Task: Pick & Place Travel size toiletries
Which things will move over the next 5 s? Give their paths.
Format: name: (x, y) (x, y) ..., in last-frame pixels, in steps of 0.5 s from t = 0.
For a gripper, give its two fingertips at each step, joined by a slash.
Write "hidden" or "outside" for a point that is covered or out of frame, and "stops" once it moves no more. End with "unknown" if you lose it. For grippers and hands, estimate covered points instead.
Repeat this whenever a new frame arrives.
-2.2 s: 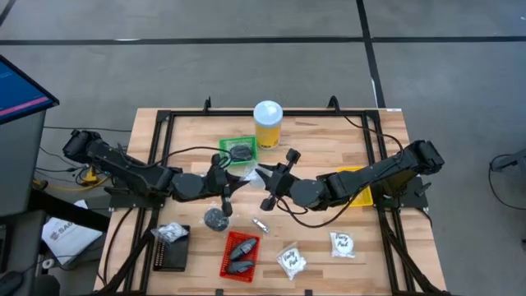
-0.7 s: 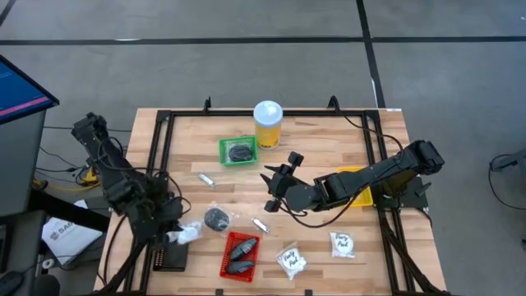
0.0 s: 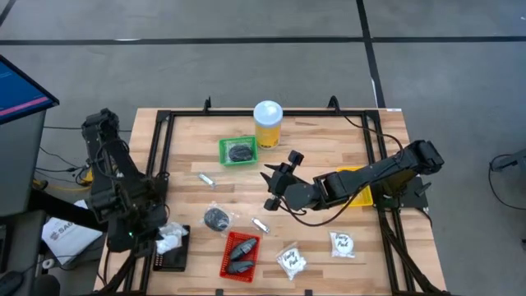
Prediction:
white toiletry packet in clear wrap: (168, 242) (170, 241) (172, 241) (173, 241) (172, 246) (170, 252) stops
robot's left gripper: (162, 239)/(162, 239) (163, 239)/(163, 239) (166, 238)/(166, 239) (167, 234)/(167, 239) (167, 229)/(169, 241) (182, 212)/(184, 222) (199, 209)/(202, 218) (216, 201)/(219, 211) (225, 193)/(228, 202) (232, 191)/(234, 200) (232, 191)/(234, 200)
robot's right gripper: (261, 172)/(264, 165) (261, 171)/(264, 165) (261, 172)/(264, 165) (261, 171)/(264, 165) (262, 172)/(265, 165) (276, 185)/(279, 179) (301, 203)/(304, 197) (326, 224)/(331, 215) (342, 238)/(348, 229) (341, 239)/(347, 231) (342, 239)/(346, 233)

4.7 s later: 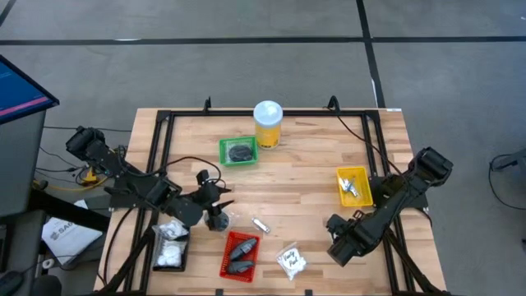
white vanity pack: (343, 244) (343, 244) hidden hidden hidden (284, 202) (281, 199) (278, 196) (277, 194) (276, 193) (259, 200)
robot's left gripper: (232, 191)/(234, 200) (232, 191)/(234, 200) (232, 191)/(235, 200) (232, 191)/(235, 200) (235, 187)/(238, 196) (249, 187)/(251, 196) (265, 184)/(267, 192) (269, 185)/(269, 194) (269, 185)/(269, 193) (269, 188)/(269, 189) (266, 191)/(266, 191)
robot's right gripper: (341, 240)/(347, 232) (344, 237)/(345, 236) (343, 238)/(343, 238) (334, 226)/(334, 226) (312, 209)/(312, 209) (290, 198)/(290, 198) (282, 192)/(282, 192) (281, 187)/(281, 187) (276, 186)/(276, 186) stops

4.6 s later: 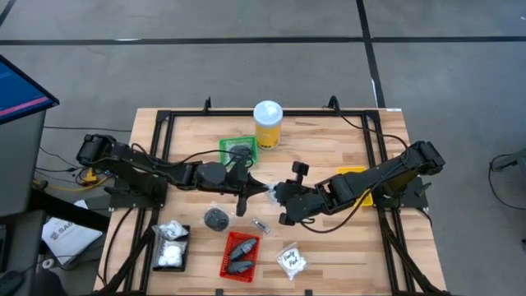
white vanity pack: (276, 192) (254, 202) (233, 211) (205, 226) (187, 235) (174, 238) (169, 240) (170, 242) stops
robot's left gripper: (269, 189)/(269, 189) (263, 193)/(263, 193) (230, 203)/(230, 203) (199, 221)/(199, 221) (181, 229)/(181, 229) (165, 234)/(165, 234) (165, 232)/(165, 232) (168, 233)/(168, 234) (167, 232)/(168, 236) (168, 230)/(169, 237) (168, 224)/(170, 234)

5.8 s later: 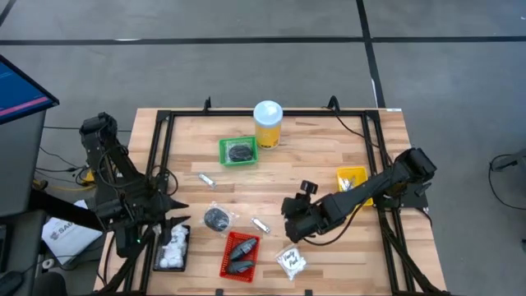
white vanity pack: (292, 261) (292, 261) (292, 261) (292, 261) (292, 261) (292, 261) (292, 260) (292, 260) (293, 257) (294, 251) (280, 237)
robot's left gripper: (189, 206)/(191, 216) (200, 195)/(204, 204) (205, 191)/(210, 199) (207, 193)/(212, 201) (207, 193)/(212, 201) (208, 193)/(212, 201) stops
robot's right gripper: (288, 209)/(290, 202) (302, 234)/(304, 227) (306, 260)/(308, 253) (311, 263)/(313, 256) (310, 266)/(313, 254) (308, 271)/(310, 259) (305, 270)/(307, 259) (306, 266)/(307, 262) (307, 263)/(307, 263) (305, 249)/(305, 249) (292, 234)/(292, 234)

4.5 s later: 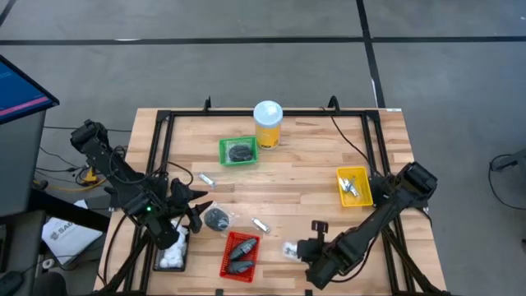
white vanity pack: (294, 251) (280, 237) (273, 233) (267, 229) (260, 224) (262, 220) (259, 214) (255, 207) (253, 203) (247, 209) (228, 225)
robot's left gripper: (208, 193)/(213, 201) (211, 194)/(216, 202) (218, 199)/(222, 208) (239, 214)/(240, 225) (247, 218)/(247, 229) (248, 216)/(248, 227) (249, 215)/(250, 227) (248, 202)/(250, 213) (248, 205)/(248, 206) (246, 210)/(246, 210) (218, 229)/(218, 229)
robot's right gripper: (305, 249)/(305, 249) (292, 234)/(292, 234) (276, 227)/(276, 227) (268, 221)/(268, 221) (269, 213)/(269, 213) (270, 208)/(270, 208) (265, 197)/(265, 197) (261, 194)/(261, 194) (262, 194)/(262, 194) (265, 196)/(266, 192) (272, 194)/(274, 189)

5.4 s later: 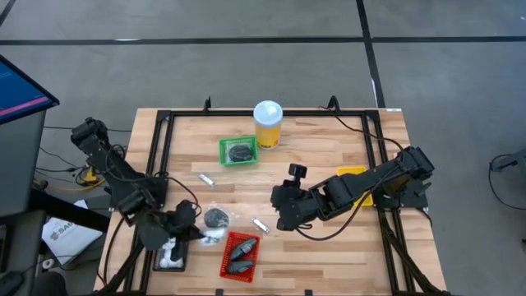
white vanity pack: (211, 237) (192, 247) (165, 251) (160, 256) (160, 257) (162, 256) (164, 252) (165, 248) stops
robot's left gripper: (205, 236)/(205, 236) (186, 246)/(186, 246) (164, 248)/(164, 248) (156, 254)/(156, 254) (158, 253)/(158, 254) (162, 252)/(162, 253) (162, 248)/(165, 254) (162, 243)/(165, 248) (186, 219)/(188, 224) (204, 189)/(206, 195) (208, 180)/(209, 187)
robot's right gripper: (273, 194)/(274, 188) (273, 194)/(274, 188) (273, 194)/(274, 188) (273, 193)/(274, 188) (273, 193)/(274, 188) (273, 193)/(274, 188) (273, 193)/(274, 188) (273, 193)/(274, 188) (273, 193)/(274, 188) (285, 200)/(287, 195) (296, 209)/(298, 204)

